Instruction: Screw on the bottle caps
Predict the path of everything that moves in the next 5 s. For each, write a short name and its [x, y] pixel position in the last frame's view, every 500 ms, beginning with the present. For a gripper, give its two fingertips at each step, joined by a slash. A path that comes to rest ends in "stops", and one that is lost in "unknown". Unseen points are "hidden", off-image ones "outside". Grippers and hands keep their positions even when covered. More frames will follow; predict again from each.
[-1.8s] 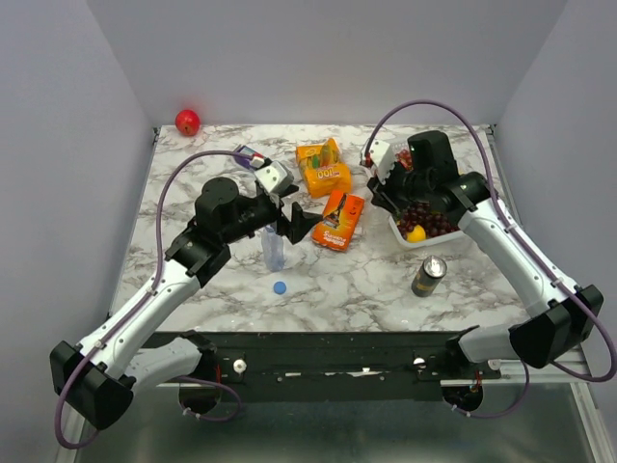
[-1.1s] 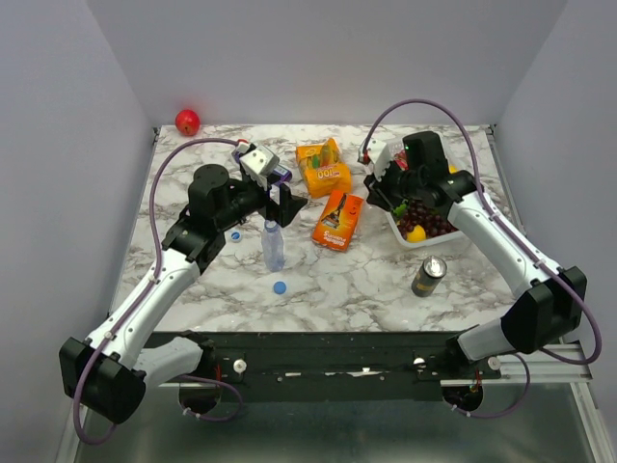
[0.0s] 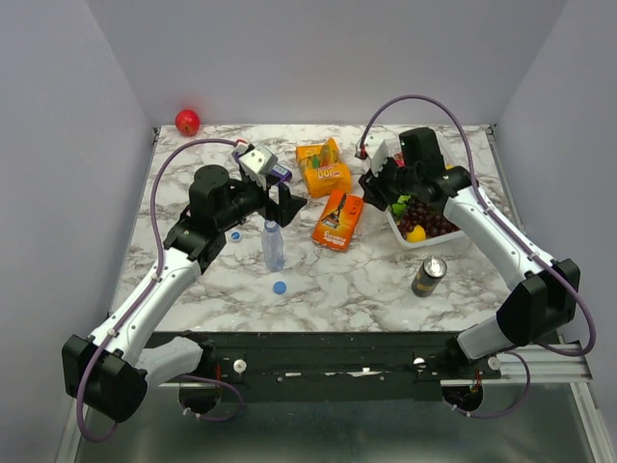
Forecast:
slim bluish plastic bottle: [273, 245] [273, 245] [273, 245] [273, 245] [279, 229] [283, 222] [282, 232] [274, 227] [250, 215] [226, 203] [218, 200]
robot's left gripper: [281, 178]/[306, 198] [221, 158]/[255, 168] [190, 174]/[226, 179] [198, 184]/[233, 191] [251, 219]/[269, 248] [269, 222]/[287, 250] [285, 222]/[297, 248] [285, 226]/[292, 241] [245, 204]/[257, 212] [232, 195]/[245, 203] [227, 197]/[241, 204]
robot's right gripper: [364, 198]/[374, 183] [323, 207]/[328, 181] [267, 235]/[268, 208] [263, 230]/[263, 220] [274, 208]/[275, 199] [277, 201]/[277, 191] [275, 210]/[275, 200] [278, 207]/[280, 183] [307, 274]/[302, 251] [281, 288]/[276, 267] [280, 298]/[273, 280]

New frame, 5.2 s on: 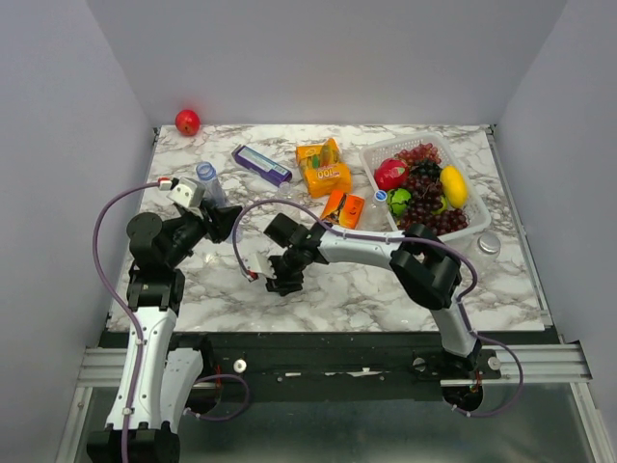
slim bluish plastic bottle: [219, 201] [228, 203] [297, 264] [300, 269] [304, 274] [305, 275] [303, 273] [303, 272] [302, 273] [299, 270] [294, 261]
plain blue bottle cap: hidden hidden [333, 229] [325, 243] [317, 258] [314, 261] [313, 257] [314, 255] [313, 252] [307, 245] hidden
robot's left gripper: [228, 198]/[241, 205] [238, 201]/[250, 208] [306, 262]/[310, 276] [320, 274]/[322, 290] [320, 273]/[322, 289] [318, 274]/[321, 289] [315, 270]/[318, 285] [315, 271]/[318, 286] [315, 270]/[319, 285] [310, 266]/[315, 279] [303, 254]/[309, 266]
robot's right gripper: [281, 295]/[276, 282] [303, 288]/[300, 278] [333, 234]/[332, 220] [326, 259]/[321, 246] [323, 264]/[318, 251] [321, 266]/[315, 253] [321, 267]/[315, 249] [332, 267]/[324, 228] [317, 269]/[302, 230] [323, 274]/[307, 237] [335, 280]/[323, 242]

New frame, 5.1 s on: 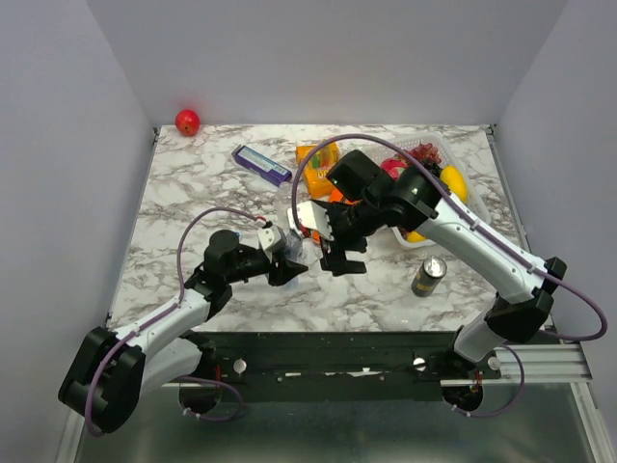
plain blue bottle cap: hidden [301, 232] [301, 229] hidden [327, 243] [329, 248] [327, 244] [322, 233] hidden hidden hidden
robot's left gripper: [303, 255]/[309, 267] [310, 258]/[314, 272] [306, 254]/[311, 266] [303, 251]/[307, 263] [304, 258]/[306, 273] [308, 259]/[310, 274] [308, 258]/[311, 272] [302, 250]/[309, 263] [305, 250]/[312, 263] [307, 248]/[315, 260] [304, 241]/[318, 260]
robot's right gripper: [333, 273]/[326, 234] [303, 257]/[295, 219] [307, 261]/[297, 223] [326, 259]/[323, 221] [338, 259]/[328, 223] [334, 261]/[325, 236] [327, 250]/[325, 238] [318, 232]/[323, 224] [308, 229]/[318, 210] [302, 226]/[310, 210] [305, 220]/[308, 212]

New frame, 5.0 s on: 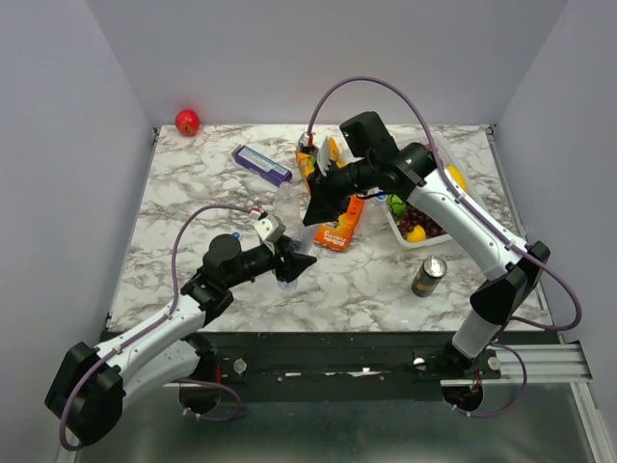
slim bluish plastic bottle: [298, 254] [336, 248] [357, 247] stops
wide clear plastic bottle: [287, 208] [287, 208] [287, 208] [287, 208] [287, 208] [287, 208] [287, 208] [287, 208] [287, 209] [282, 214] [276, 214]
robot's left gripper: [306, 243]/[317, 258] [292, 247]/[310, 272] [284, 237]/[305, 260] [282, 235]/[303, 256] [284, 233]/[304, 255] [284, 233]/[305, 254] [251, 196]/[277, 214] [201, 196]/[233, 201] [217, 203]/[246, 212] [258, 221]/[279, 240] [269, 220]/[288, 239]
robot's right gripper: [304, 221]/[308, 213] [348, 232]/[352, 221] [358, 235]/[361, 224] [358, 236]/[361, 225] [358, 235]/[364, 218] [355, 231]/[362, 211] [314, 172]/[329, 142] [275, 199]/[288, 174] [275, 188]/[279, 181] [271, 191]/[274, 183] [266, 191]/[269, 184]

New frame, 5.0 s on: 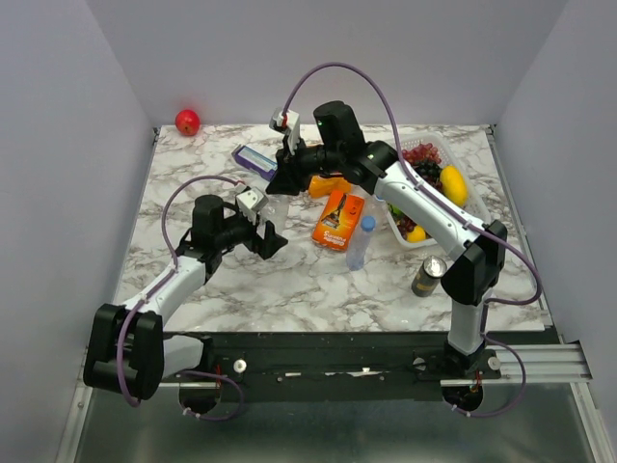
wide clear plastic bottle: [276, 214] [275, 214] [203, 181] [157, 171] [157, 174] [159, 174] [158, 172] [157, 176] [162, 187] [170, 196] [174, 199]
robot's left gripper: [268, 220]/[287, 239] [279, 226]/[288, 239] [214, 195]/[234, 201] [169, 181]/[193, 181] [170, 186]/[193, 185] [172, 189]/[194, 188] [172, 189]/[193, 187] [173, 190]/[194, 189] [181, 199]/[202, 198] [191, 205]/[211, 207] [195, 209]/[215, 211]
robot's right gripper: [266, 191]/[269, 183] [265, 192]/[269, 182] [263, 177]/[273, 161] [235, 234]/[249, 215] [228, 237]/[241, 220] [226, 245]/[238, 231] [229, 242]/[237, 233] [243, 247]/[248, 239] [282, 274]/[286, 266] [300, 293]/[301, 270] [304, 290]/[298, 269]

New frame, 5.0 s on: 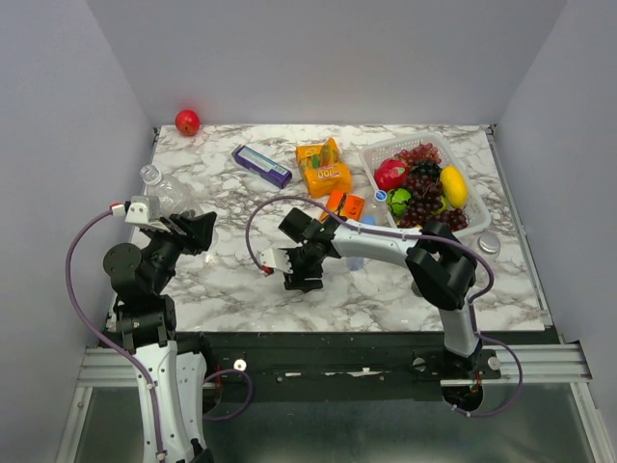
wide clear plastic bottle: [174, 199] [177, 202] [178, 203] [189, 207] [244, 231] [286, 257] [294, 264] [292, 265] [291, 266] [292, 262] [292, 260]
small blue-and-white bottle cap: hidden hidden hidden hidden [317, 235] [319, 228] [305, 242] hidden hidden hidden hidden
robot's left gripper: [195, 209]/[215, 211] [197, 213]/[216, 214] [198, 214]/[216, 215] [199, 214]/[218, 215] [252, 234]/[265, 246] [304, 263]/[309, 282] [311, 260]/[315, 280] [310, 264]/[314, 283] [306, 264]/[312, 283] [297, 260]/[306, 277] [295, 261]/[305, 277]
robot's right gripper: [305, 291]/[299, 270] [297, 287]/[293, 272] [293, 285]/[289, 271] [292, 282]/[290, 273] [308, 254]/[307, 242] [321, 233]/[318, 220] [308, 249]/[303, 236] [305, 252]/[300, 241] [305, 255]/[300, 243] [299, 250]/[298, 239] [299, 246]/[301, 234]

